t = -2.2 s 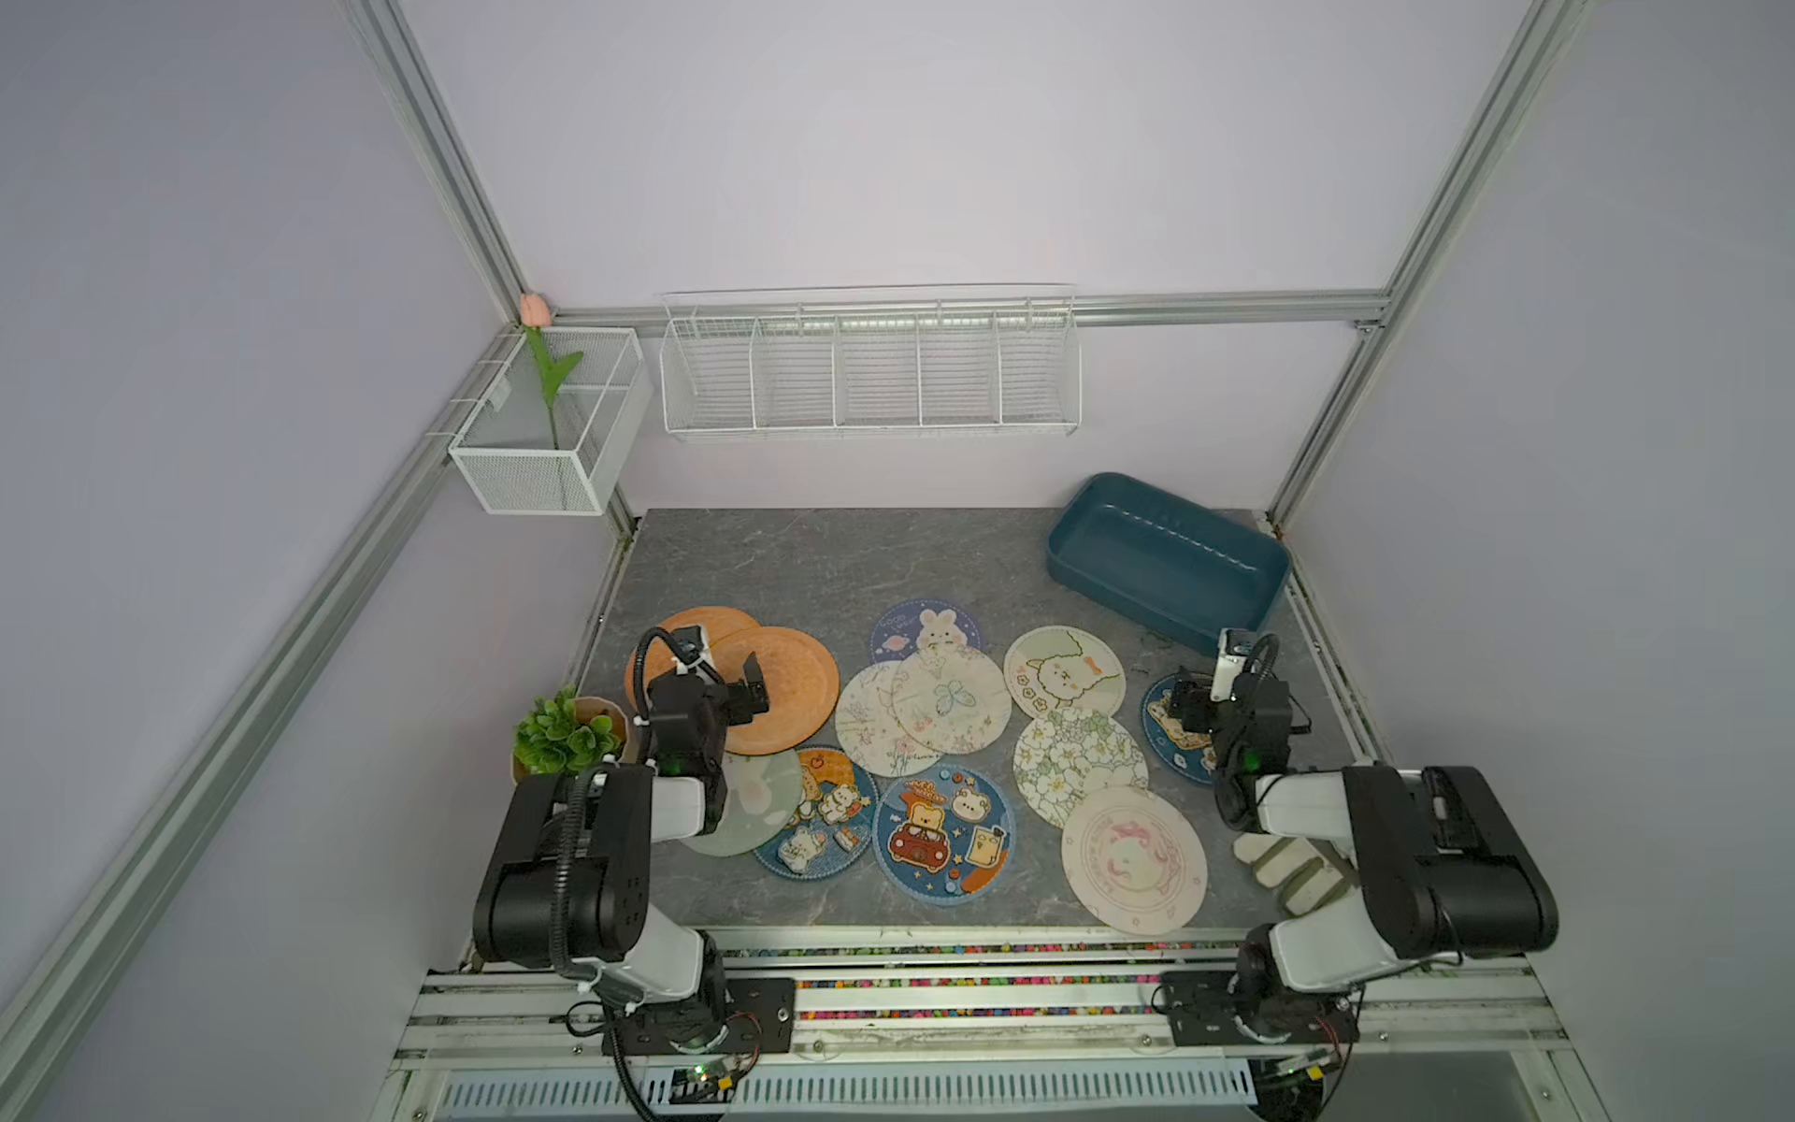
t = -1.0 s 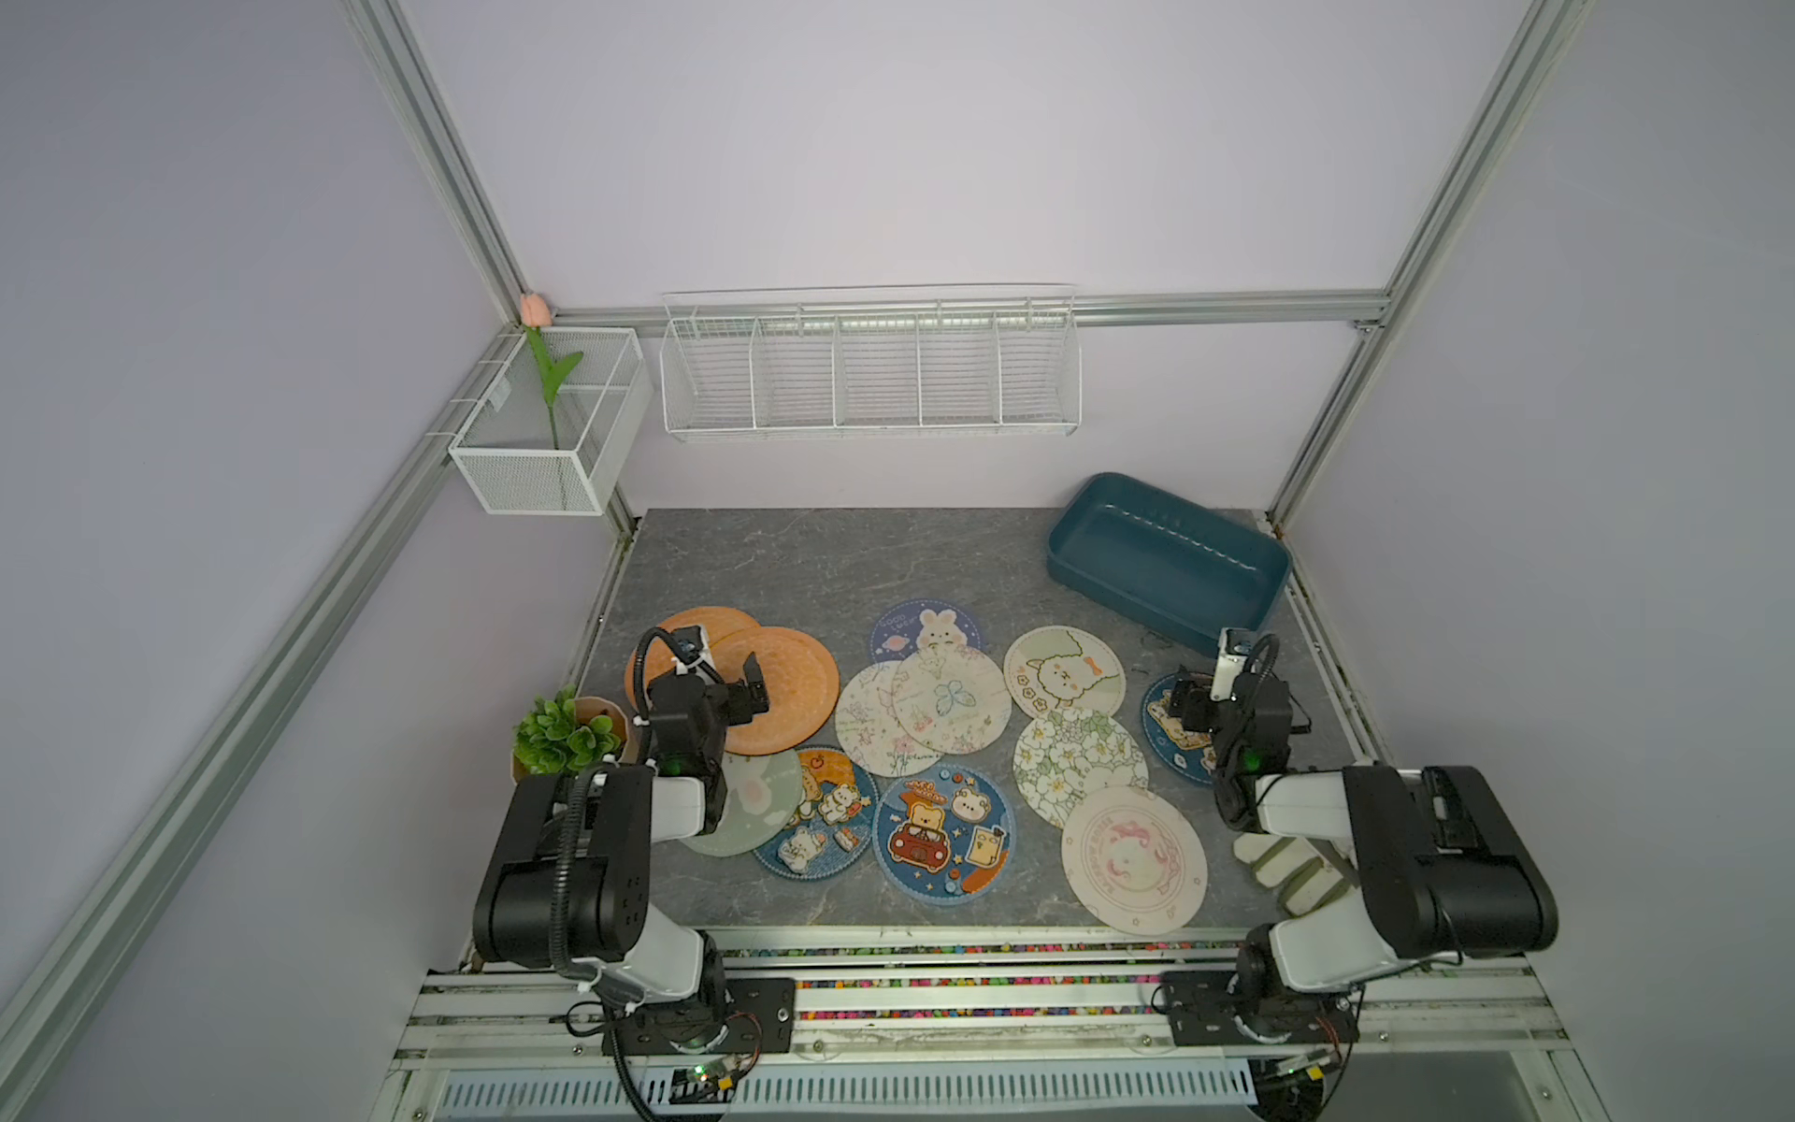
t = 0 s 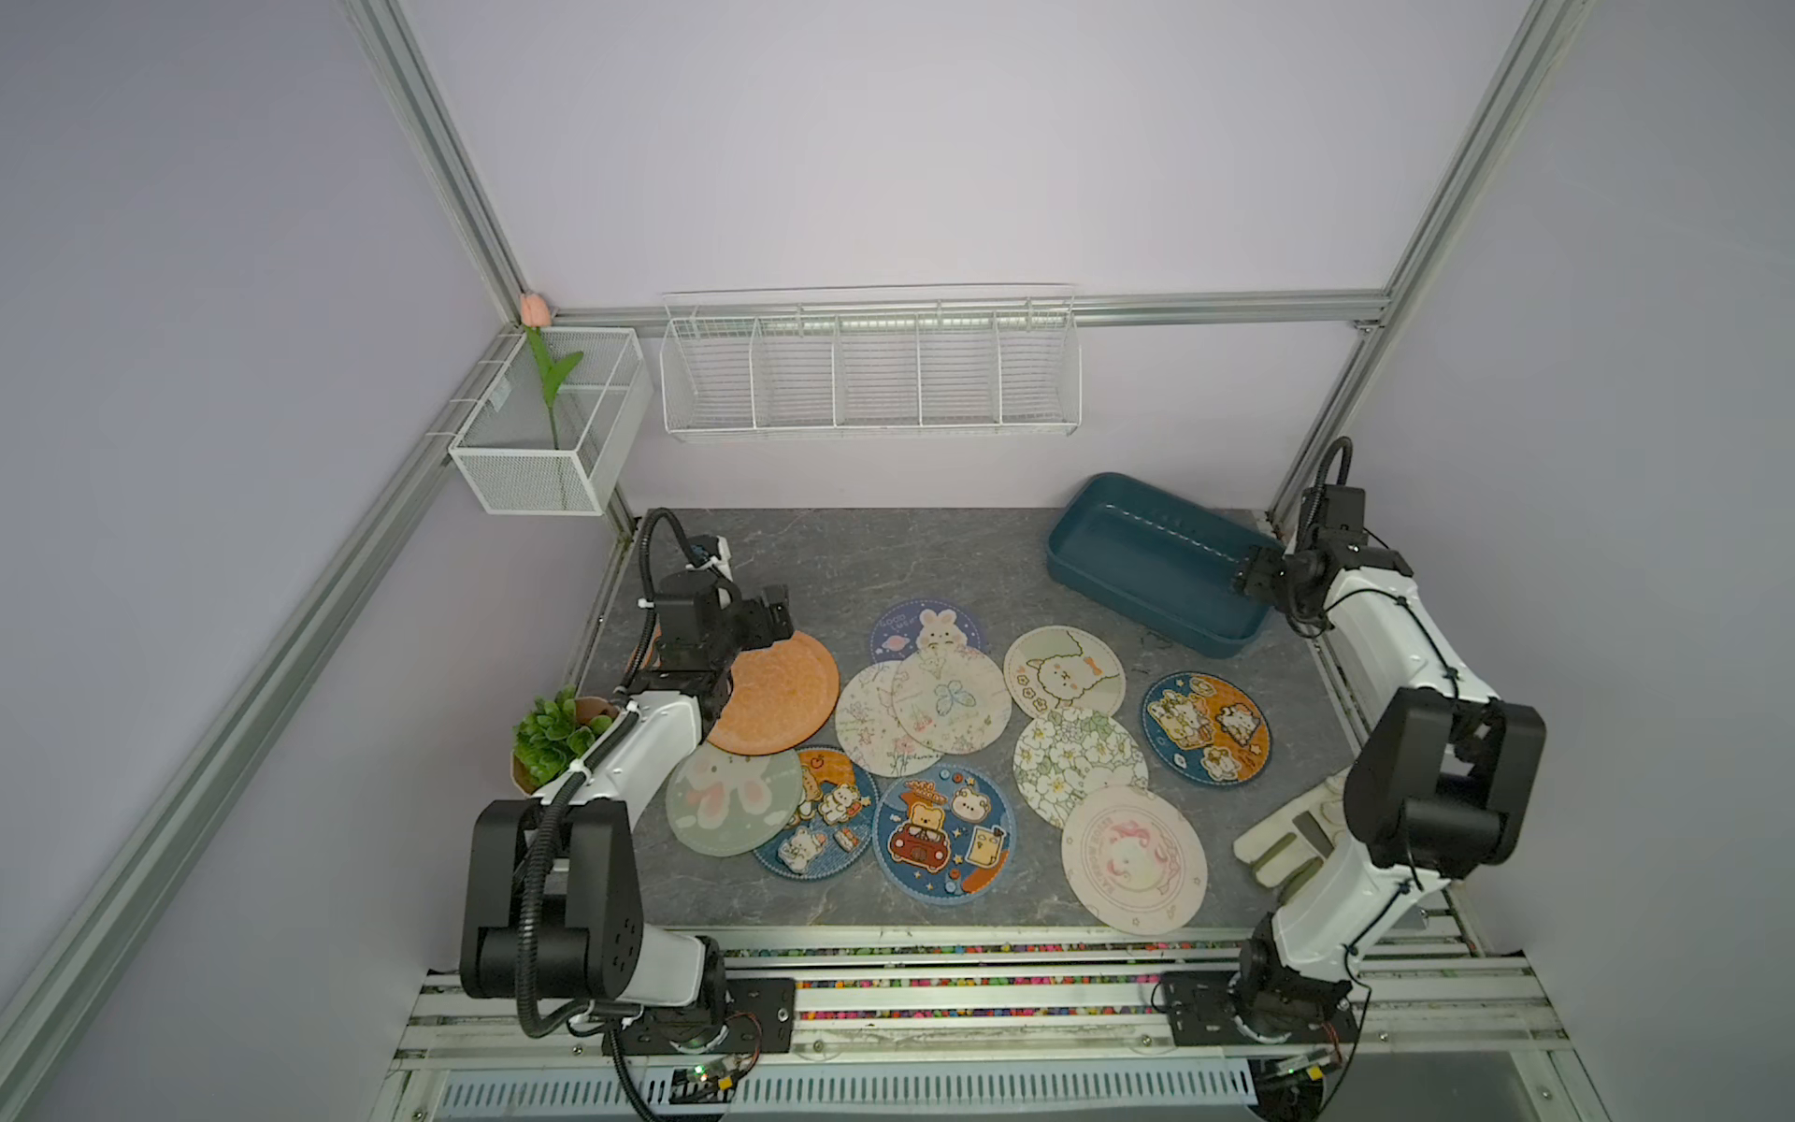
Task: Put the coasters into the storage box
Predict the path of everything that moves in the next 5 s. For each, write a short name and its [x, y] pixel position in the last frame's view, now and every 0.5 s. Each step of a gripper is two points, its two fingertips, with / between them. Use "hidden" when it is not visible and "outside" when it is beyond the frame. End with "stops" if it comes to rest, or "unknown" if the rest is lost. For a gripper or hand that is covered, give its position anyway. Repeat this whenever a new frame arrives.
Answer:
teal storage box: [1167, 561] [1167, 561] [1167, 562] [1168, 564] [1158, 564] [1107, 557] [1057, 544] [1038, 543] [1019, 542] stops
robot's left gripper: [720, 600]/[785, 591] [761, 614]/[821, 606] [775, 617]/[834, 608] [779, 615]/[839, 607] [779, 617]/[839, 608] [779, 617]/[839, 609] [779, 620]/[839, 612] [781, 620]/[841, 612] [781, 621]/[841, 613] [789, 626]/[848, 618] [847, 649]/[904, 643]
robot's right gripper: [1242, 580]/[1303, 604] [1250, 620]/[1303, 651] [1251, 622]/[1280, 644] [1252, 627]/[1260, 634] [1242, 626]/[1246, 629] [1185, 606]/[1189, 608] [1153, 583]/[1158, 585] [1125, 581]/[1133, 585] [1094, 558]/[1118, 568] [1081, 563]/[1120, 579] [1102, 594]/[1151, 615]

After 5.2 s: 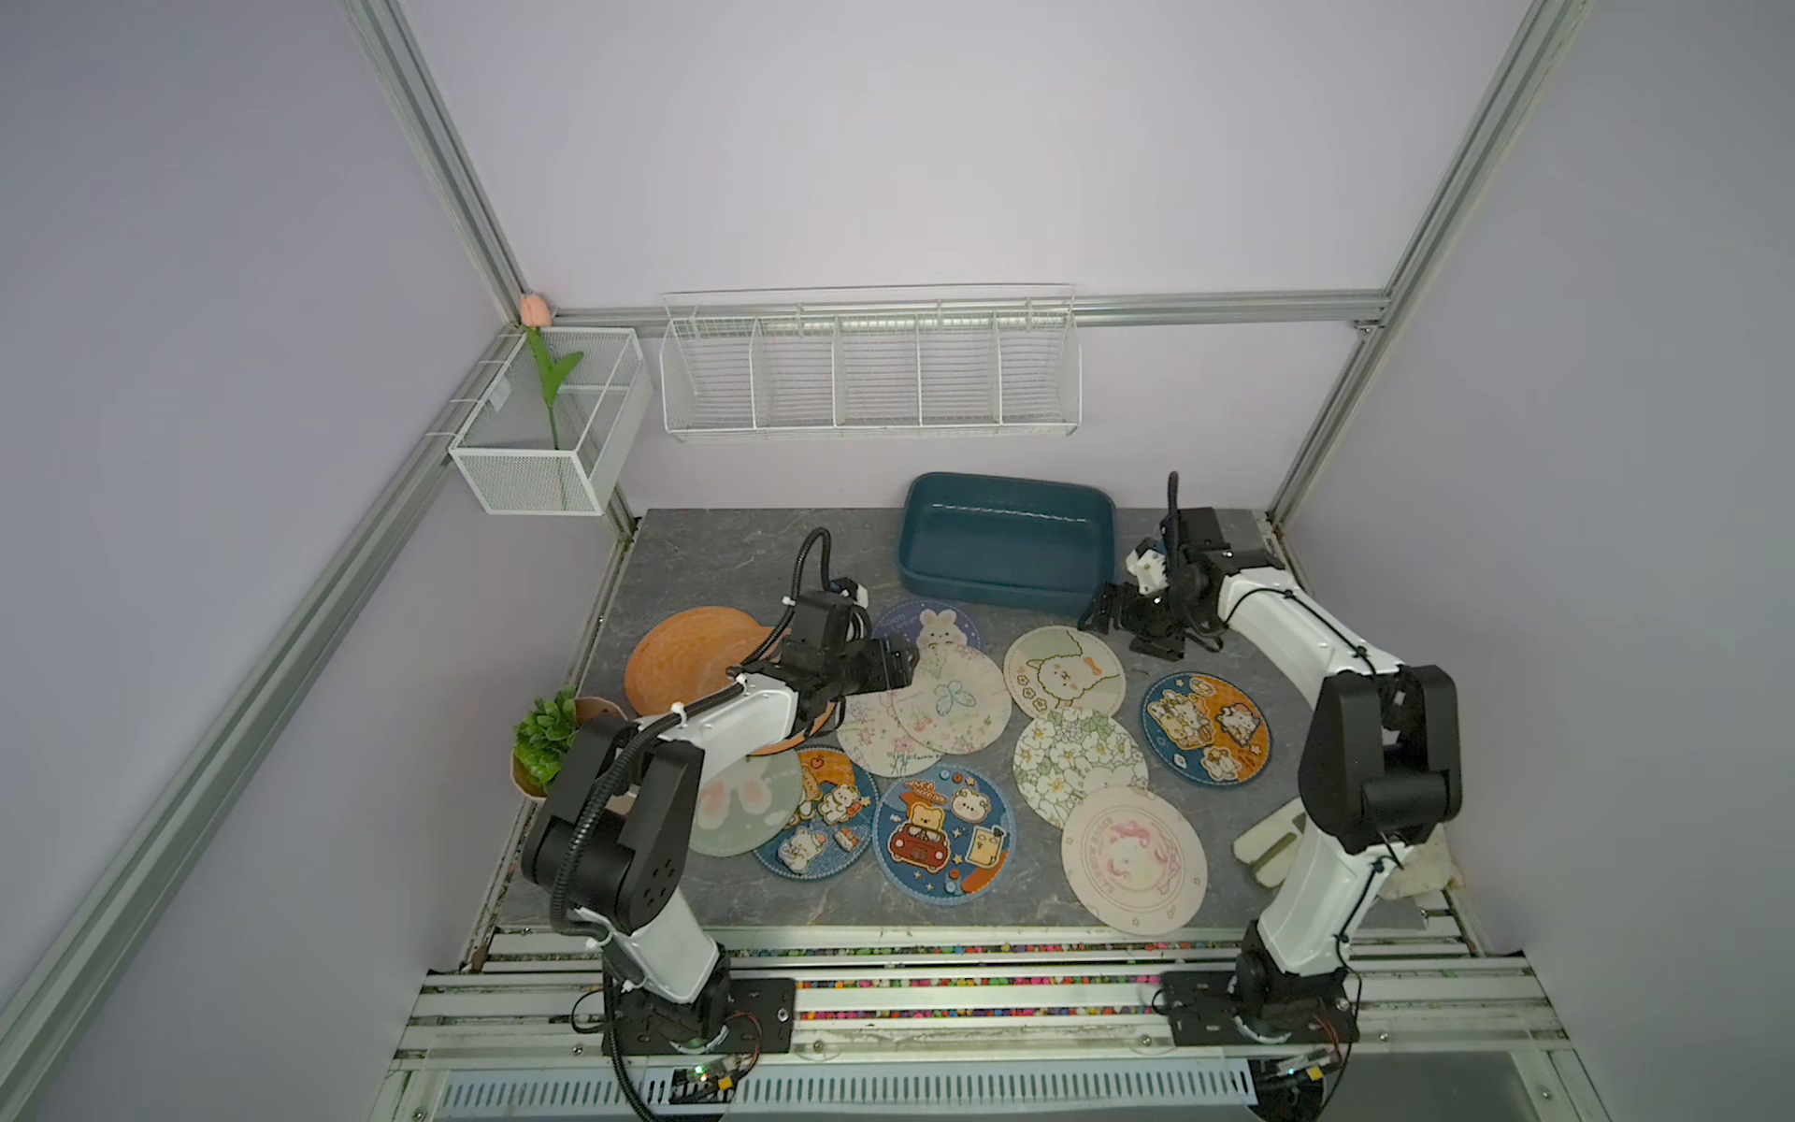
cream pastel-patterned coaster: [951, 698] [951, 698] [951, 698] [951, 698] [951, 698] [949, 698] [946, 698] [952, 667] [968, 588] [976, 548] [1005, 546]
robot's left gripper: [867, 663]/[916, 656] [890, 673]/[924, 665] [885, 682]/[917, 675] [884, 696]/[915, 689] [890, 699]/[919, 692] [896, 699]/[922, 693] [897, 698]/[923, 691] [889, 697]/[926, 682] [873, 690]/[913, 672] stops
robot's right gripper: [1078, 627]/[1128, 647] [999, 677]/[1047, 689] [981, 698]/[1027, 707] [977, 700]/[1021, 708] [973, 704]/[1014, 711] [972, 701]/[1008, 709] [982, 705]/[987, 706] [981, 675]/[983, 675] [982, 580]/[984, 581] [983, 543]/[985, 544] [1018, 541]/[1020, 542]

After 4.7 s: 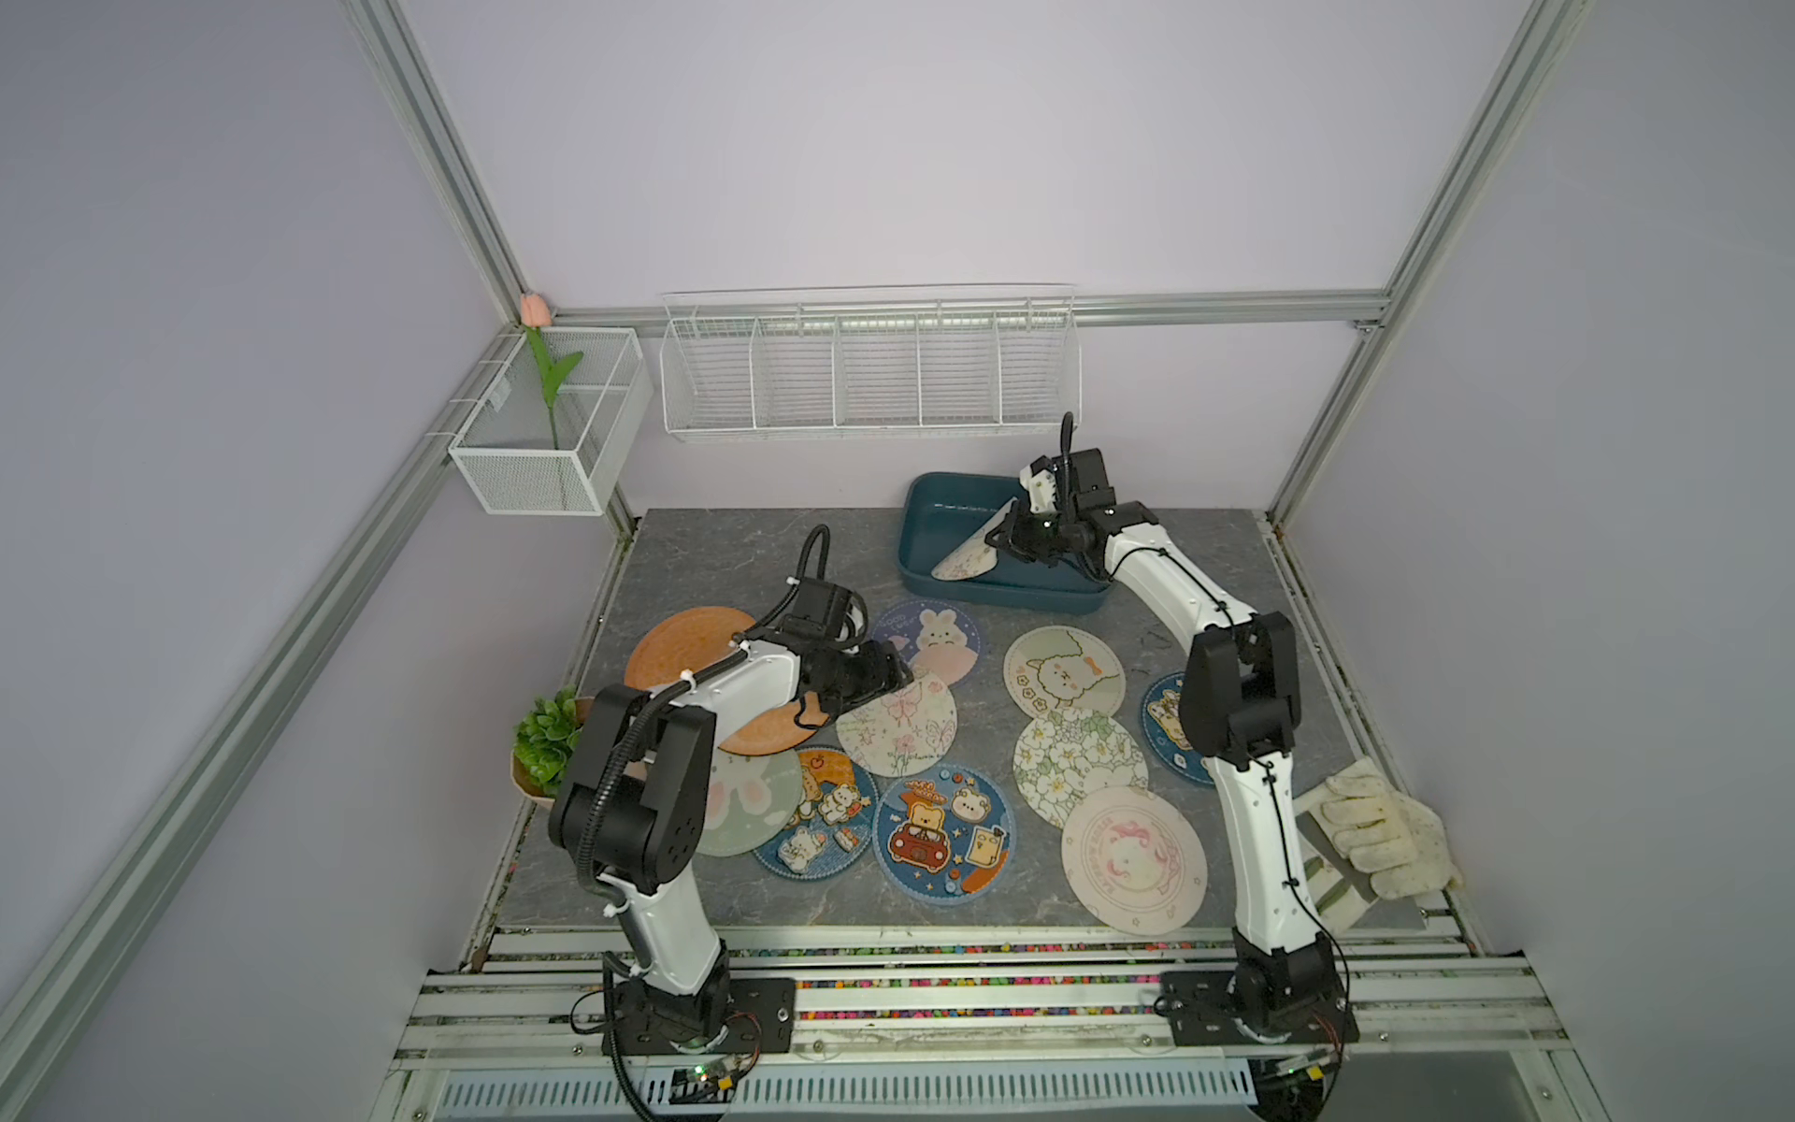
cream pastel-patterned coaster: [976, 544] [1017, 550] [1024, 565] stops
white coaster with pink doodles: [895, 718] [895, 718] [895, 718] [895, 718] [895, 718] [895, 718] [898, 718] [900, 715] [900, 715] [900, 715] [936, 615]
robot's left gripper: [870, 697]/[911, 678] [870, 695]/[912, 676] [866, 696]/[909, 678] [838, 708]/[884, 688] [836, 726]/[876, 710] [835, 724]/[872, 709] [840, 717]/[877, 705] [843, 716]/[879, 704] [844, 716]/[880, 704] [846, 717]/[888, 702] [843, 710]/[892, 688]
robot's right gripper: [987, 538]/[989, 539] [1034, 553]/[1044, 559] [1034, 554]/[1081, 573] [1018, 601]/[1072, 618] [955, 681]/[1010, 688] [937, 714]/[987, 715] [929, 718]/[971, 717] [926, 721]/[962, 720] [931, 721]/[951, 721] [939, 718]/[942, 718] [956, 628]/[958, 628]

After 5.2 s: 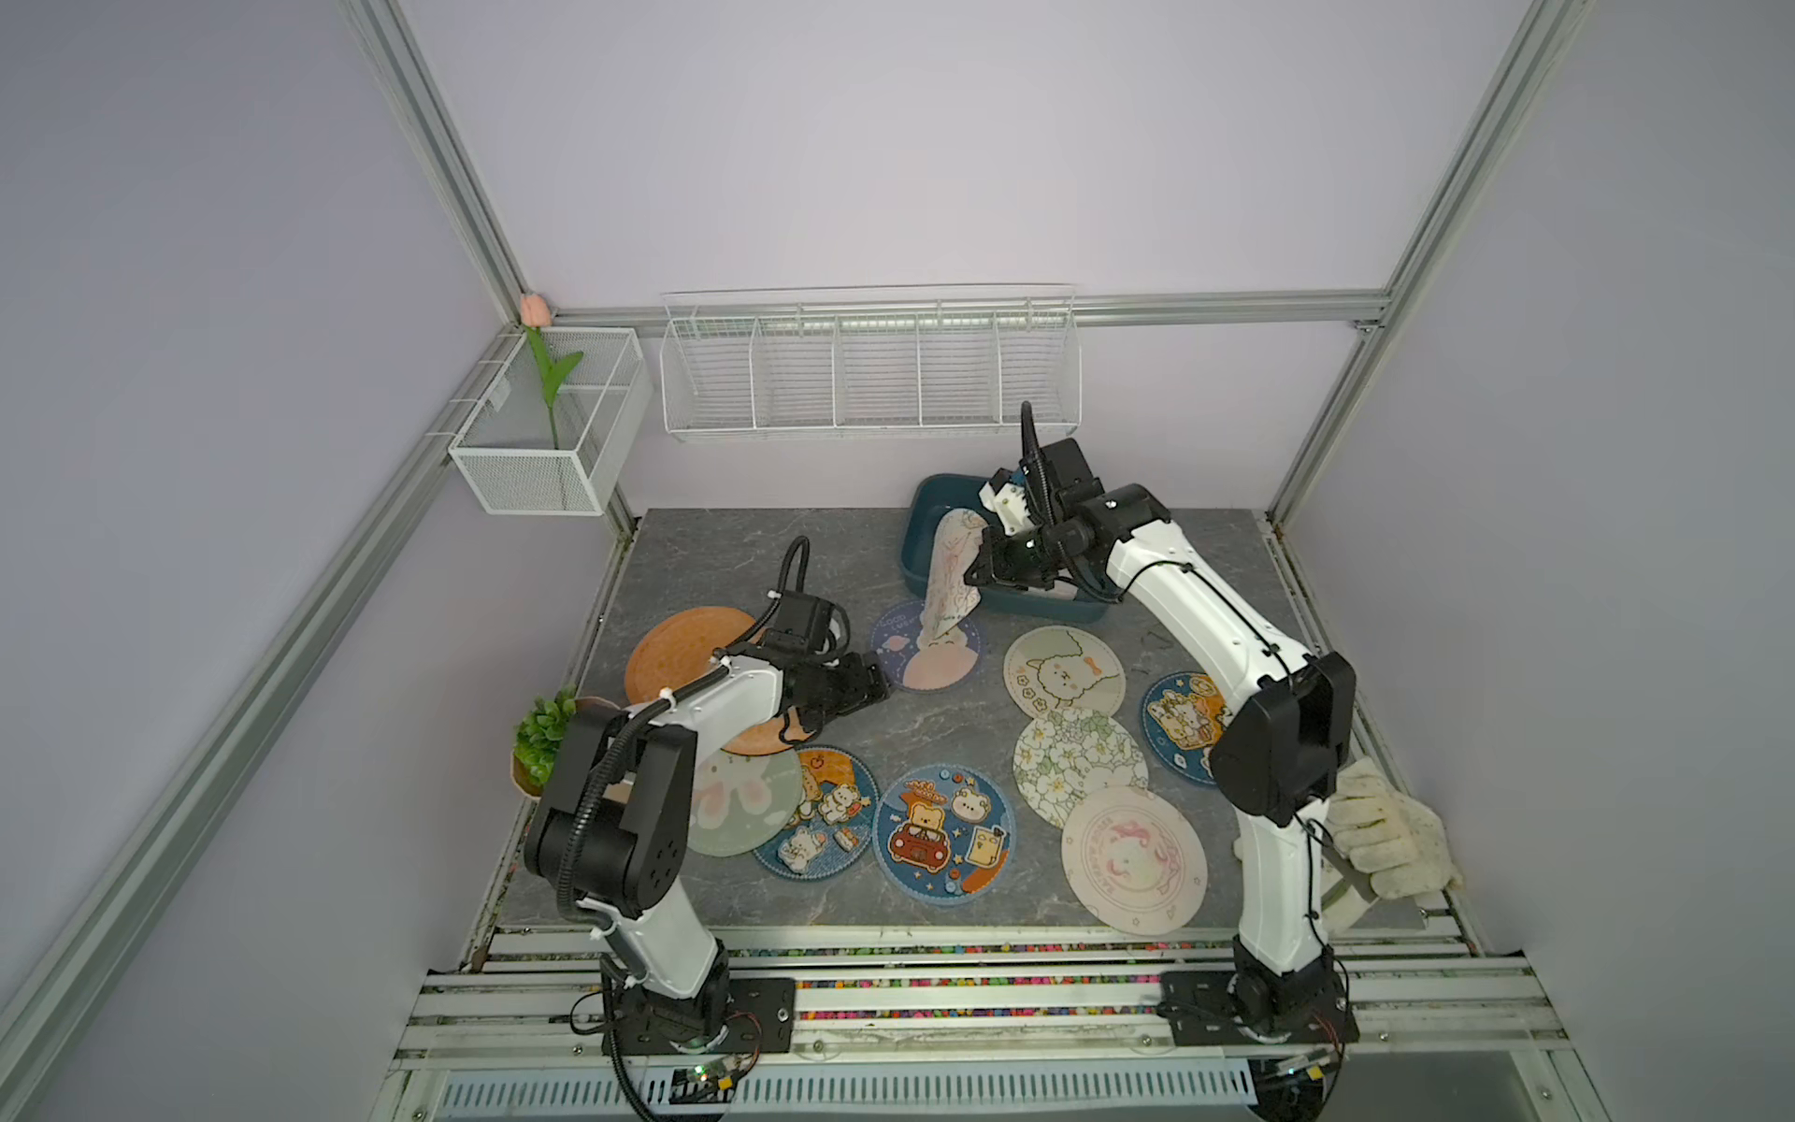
white coaster with pink doodles: [951, 575] [956, 561] [1002, 561] [1030, 561] stops
robot's left gripper: [843, 710]/[893, 688] [842, 711]/[893, 688] [842, 708]/[895, 685] [842, 703]/[896, 680] [850, 659]/[898, 643] [851, 640]/[893, 627] [859, 642]/[894, 631] [869, 639]/[899, 629] [873, 641]/[902, 631] [882, 644]/[910, 635] [865, 660]/[903, 644]
robot's right gripper: [966, 580]/[969, 580] [985, 559]/[987, 559] [1040, 544]/[1042, 545] [1038, 564]/[1089, 580] [1001, 576]/[1056, 588] [950, 635]/[1000, 642] [947, 647]/[994, 651] [947, 655]/[991, 658] [944, 655]/[983, 658] [950, 656]/[964, 657] [959, 659]/[962, 659]

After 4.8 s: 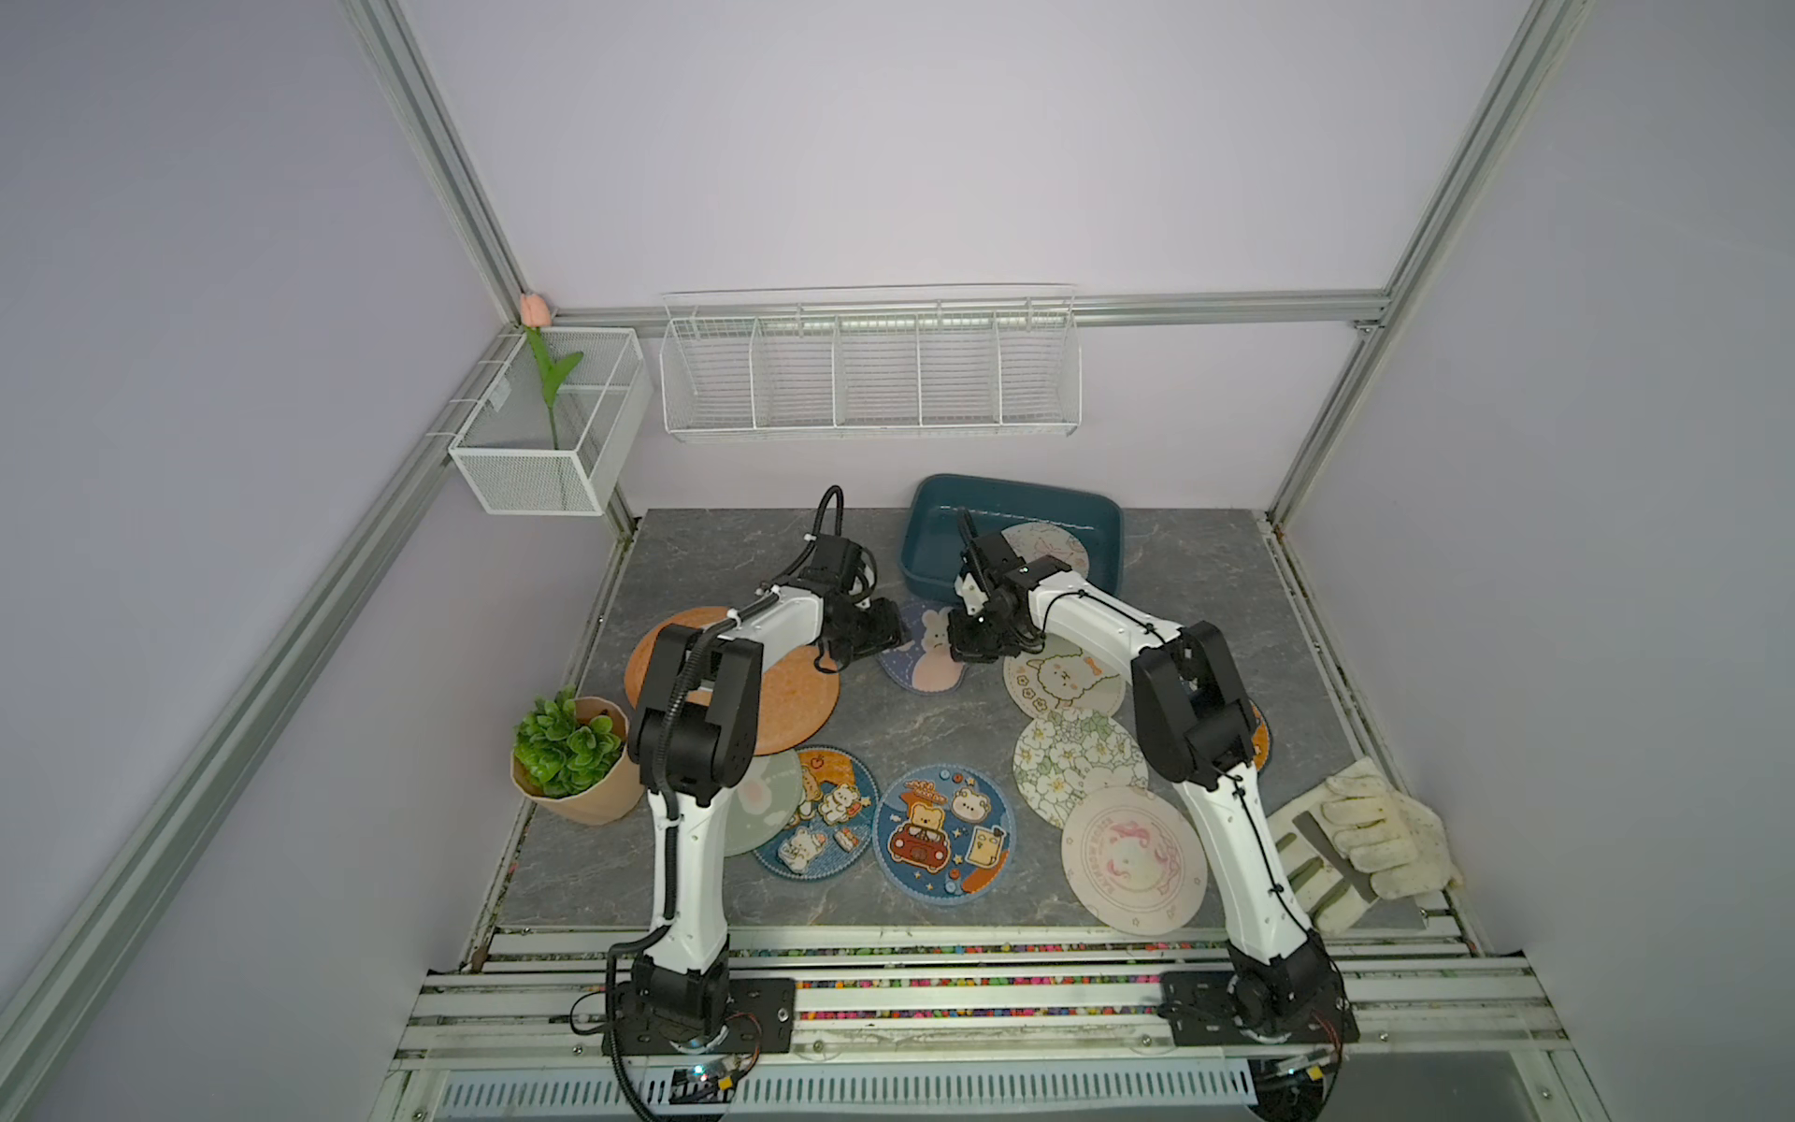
purple bunny coaster: [923, 645] [945, 606] [969, 542] [1001, 549] [1024, 559] stops
robot's left gripper: [880, 649]/[912, 638] [857, 667]/[899, 647] [856, 664]/[899, 643] [856, 670]/[899, 648] [880, 655]/[925, 636] [924, 658]/[971, 645] [979, 661]/[1021, 653] [991, 675]/[1027, 669] [999, 670]/[1031, 666] stops
robot's right gripper: [955, 658]/[958, 658] [958, 616]/[961, 616] [976, 542]/[978, 543] [1015, 555]/[1017, 556] [1029, 565]/[1073, 577] [1042, 560]/[1098, 573] [1081, 613]/[1138, 629] [1096, 662]/[1147, 676] [1093, 675]/[1140, 689] [1091, 681]/[1136, 694] [1086, 682]/[1118, 692]

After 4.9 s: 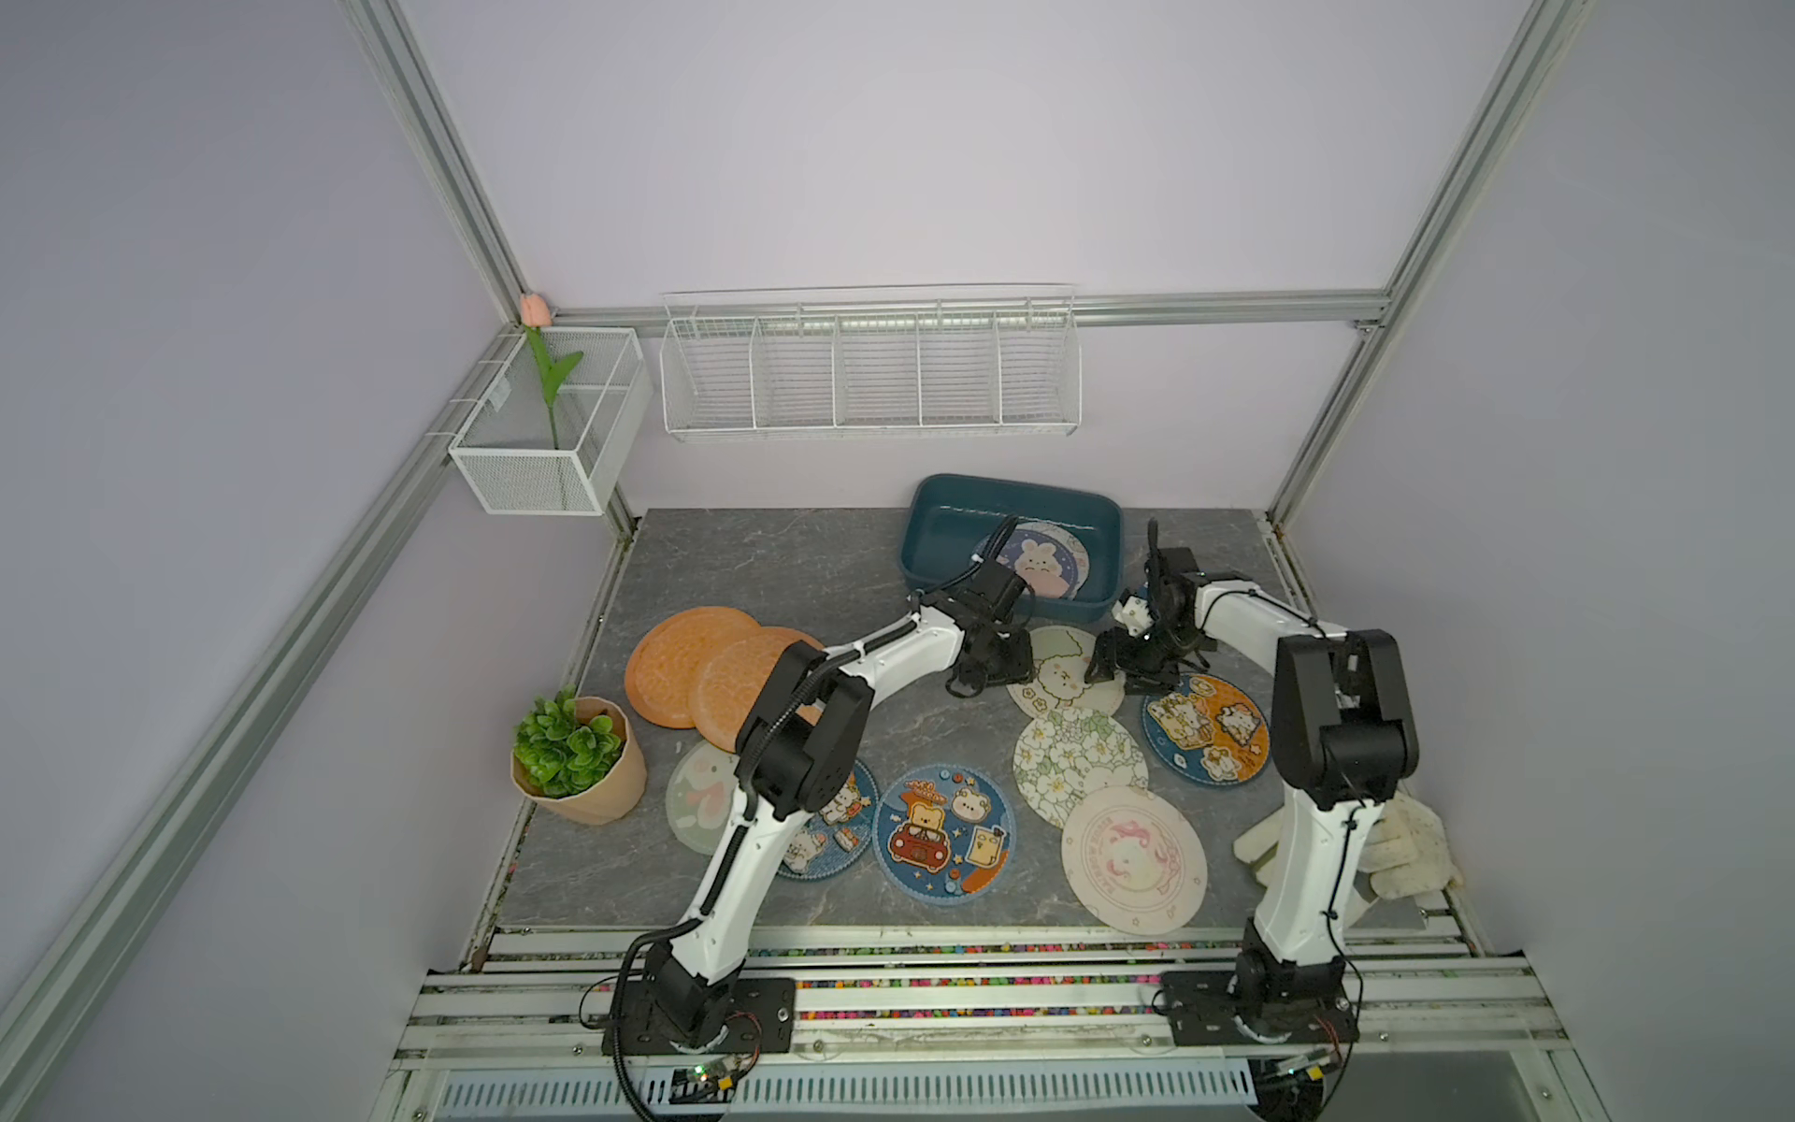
teal storage box: [1013, 547] [1013, 547] [1013, 547] [1013, 547] [1013, 547] [1013, 547] [1020, 549] [1019, 553] [1016, 557] [1010, 575] [1010, 586]
cream cartoon animal coaster: [1063, 673] [1063, 673] [1063, 659] [1068, 625] [1040, 551] [1023, 544] [1042, 560] [1044, 567] [1041, 571] [1034, 589] [1032, 597]
robot's left gripper: [1009, 680]/[1038, 676] [1011, 679]/[1039, 675] [986, 679]/[1025, 671] [954, 672]/[996, 660] [921, 675]/[965, 659] [904, 675]/[950, 658] [904, 675]/[950, 657] [903, 676]/[949, 659] [896, 682]/[944, 665] [887, 693]/[936, 677] [859, 714]/[909, 696]
robot's right gripper: [1086, 681]/[1123, 692] [1094, 689]/[1101, 691] [1095, 664]/[1097, 665] [1083, 618]/[1086, 619] [1047, 556]/[1049, 557] [1027, 546]/[1029, 547] [1052, 552]/[1099, 570] [1013, 573]/[1061, 576] [983, 593]/[1031, 590] [975, 631]/[1024, 627] [919, 646]/[968, 638]

